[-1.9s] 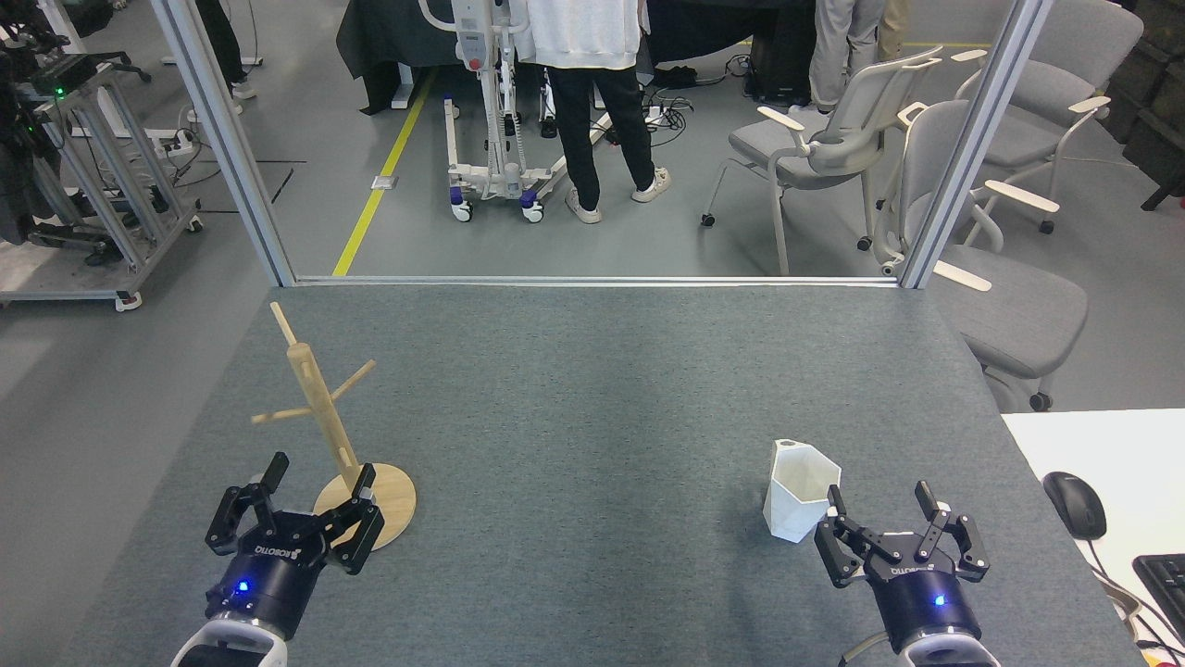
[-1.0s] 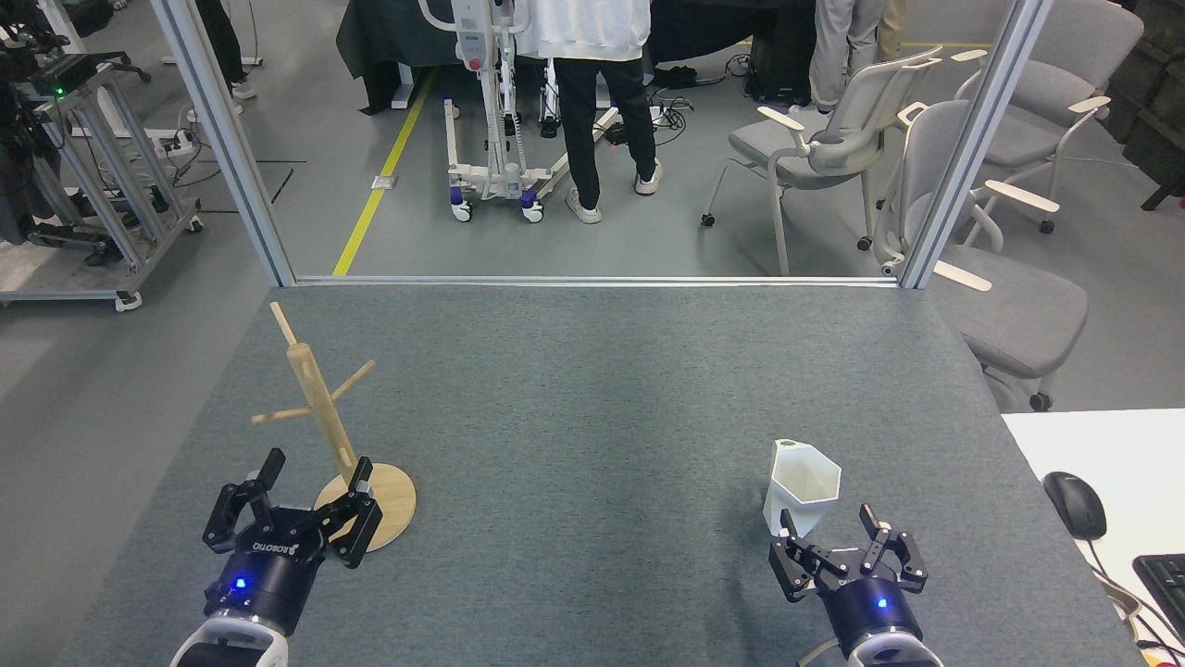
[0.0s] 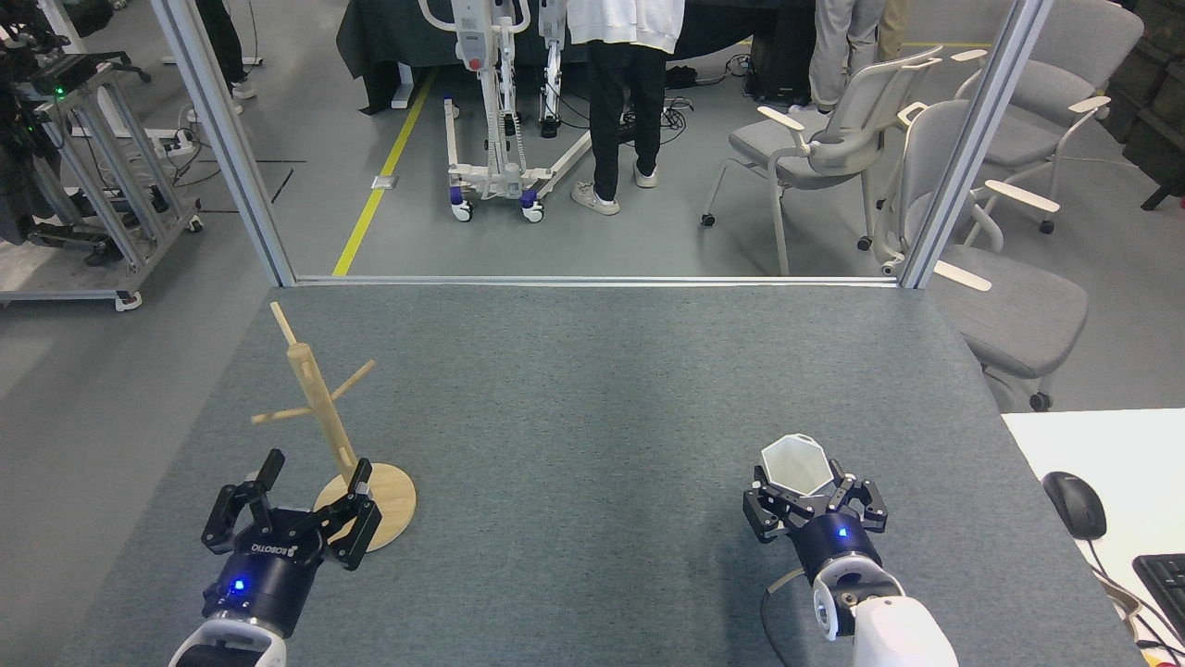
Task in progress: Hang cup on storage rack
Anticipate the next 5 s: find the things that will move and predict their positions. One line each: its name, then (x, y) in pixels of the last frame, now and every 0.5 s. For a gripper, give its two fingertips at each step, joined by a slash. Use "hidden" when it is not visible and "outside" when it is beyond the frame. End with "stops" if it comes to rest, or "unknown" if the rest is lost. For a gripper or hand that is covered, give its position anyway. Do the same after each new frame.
white hexagonal cup: (796, 478) (791, 472) (770, 465) (733, 445) (713, 393) (701, 354) (681, 361) (670, 364) (664, 364) stops
robot's left gripper: (282, 451)/(362, 459) (283, 451)/(363, 459) (284, 450)/(364, 459) (306, 453)/(385, 468) (341, 497)/(415, 523) (502, 537)/(570, 557) (568, 479)/(645, 491) (569, 461)/(652, 467) (601, 445)/(687, 458) (615, 436)/(697, 454) (609, 418)/(688, 437)
robot's right gripper: (832, 466)/(764, 472) (798, 450)/(775, 452) (769, 430)/(767, 431) (709, 431)/(709, 431) (703, 360)/(703, 360) (696, 326)/(696, 326) (681, 335)/(681, 335) (673, 339)/(673, 339) (667, 340)/(667, 340) stops

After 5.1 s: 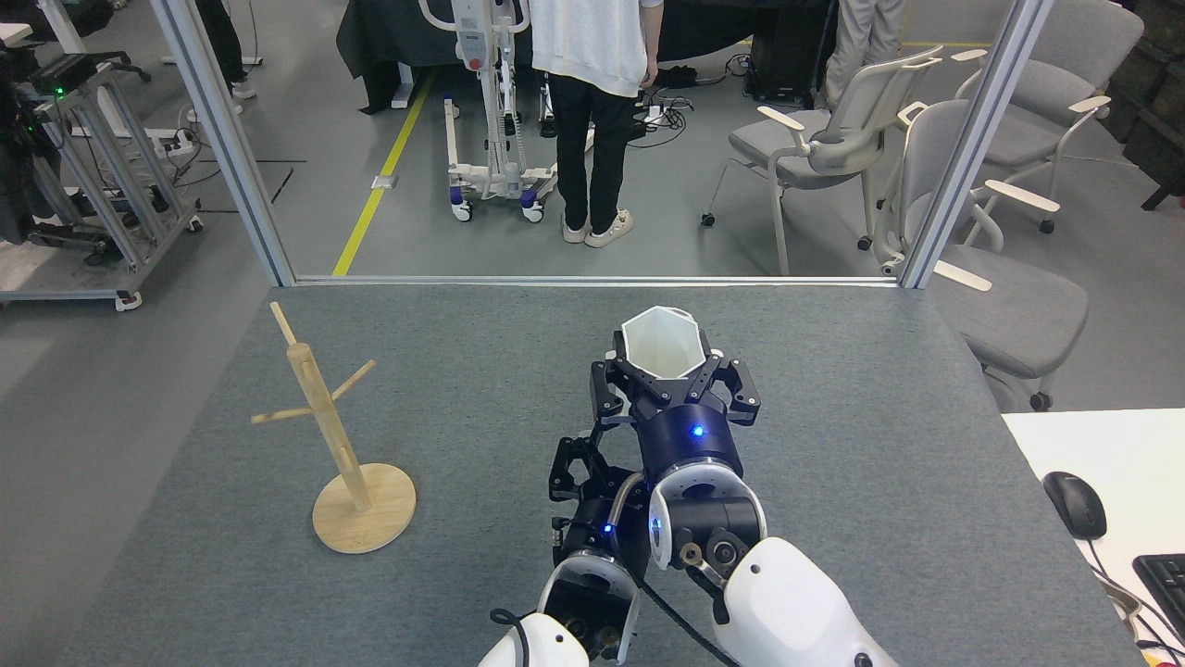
white hexagonal cup: (661, 359) (661, 374) (650, 378) (654, 380) (662, 379) (671, 380) (672, 385) (677, 424) (627, 512) (425, 556) (294, 554)
robot's left gripper: (608, 415)/(687, 434) (607, 394)/(686, 413) (624, 374)/(672, 387) (654, 380)/(656, 381) (672, 380)/(672, 380) (675, 379)/(675, 379) (680, 389)/(680, 389) (683, 427)/(683, 427) (637, 513)/(637, 513) (426, 554)/(426, 554) (292, 555)/(292, 555)
robot's right gripper: (663, 336)/(663, 336) (662, 350)/(662, 350) (647, 358)/(647, 358) (677, 364)/(621, 365) (703, 379)/(617, 382) (724, 396)/(634, 401) (720, 378)/(624, 386) (755, 309)/(650, 310) (885, 267)/(792, 260) (925, 367)/(851, 367) (903, 456)/(831, 454)

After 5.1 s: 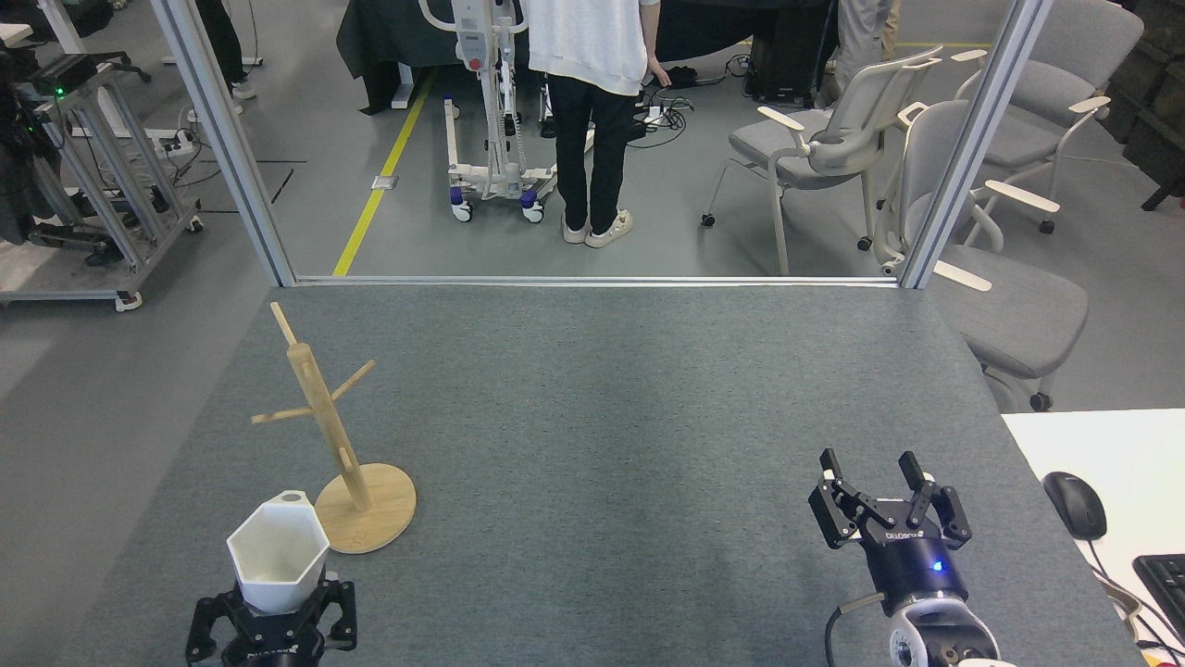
white hexagonal cup: (278, 552) (219, 516) (199, 488) (193, 469) (193, 458) (193, 456) (188, 463) (209, 465) (242, 461) (236, 464) (217, 474)
robot's left gripper: (278, 548)/(278, 548) (200, 520)/(200, 520) (194, 488)/(194, 488) (189, 475)/(189, 475) (190, 467)/(190, 467) (188, 465)/(188, 465) (187, 471)/(187, 471) (213, 478)/(213, 478) (247, 473)/(247, 473) (246, 475)/(246, 475) (207, 498)/(207, 498)
robot's right gripper: (903, 461)/(831, 459) (894, 469)/(821, 467) (893, 466)/(820, 466) (885, 468)/(811, 469) (881, 466)/(807, 469) (881, 467)/(807, 470) (880, 471)/(807, 473) stops

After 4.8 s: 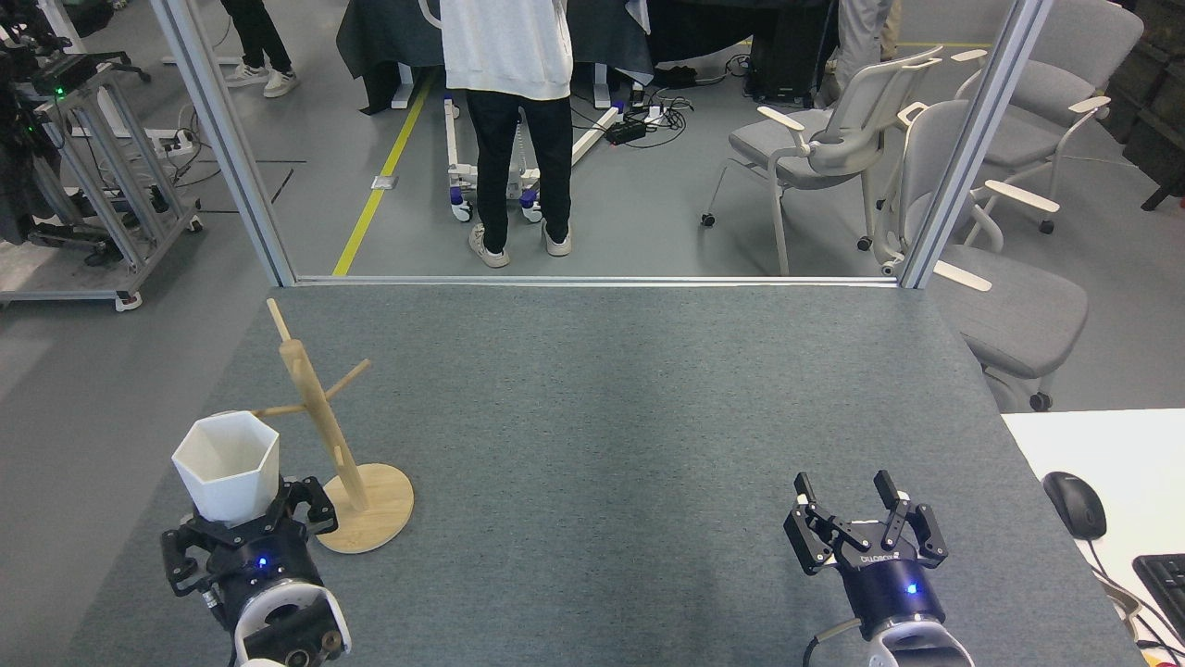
white hexagonal cup: (228, 469) (206, 480) (213, 460) (233, 453) (252, 455) (269, 453) (285, 454) (285, 471) (290, 470) stops
robot's left gripper: (230, 483)/(230, 483) (208, 494)/(208, 494) (216, 470)/(216, 470) (235, 465)/(235, 465) (255, 468)/(255, 468) (223, 477)/(312, 452) (233, 473)/(321, 452) (236, 514)/(325, 493) (243, 493)/(332, 472) (251, 436)/(340, 416) (251, 424)/(344, 404)
robot's right gripper: (878, 477)/(804, 480) (876, 478)/(803, 481) (874, 478)/(800, 482) (874, 478)/(800, 481) (874, 477)/(801, 481) (874, 474)/(800, 477) (874, 469)/(800, 472) (905, 442)/(824, 446) (928, 450)/(847, 448) stops

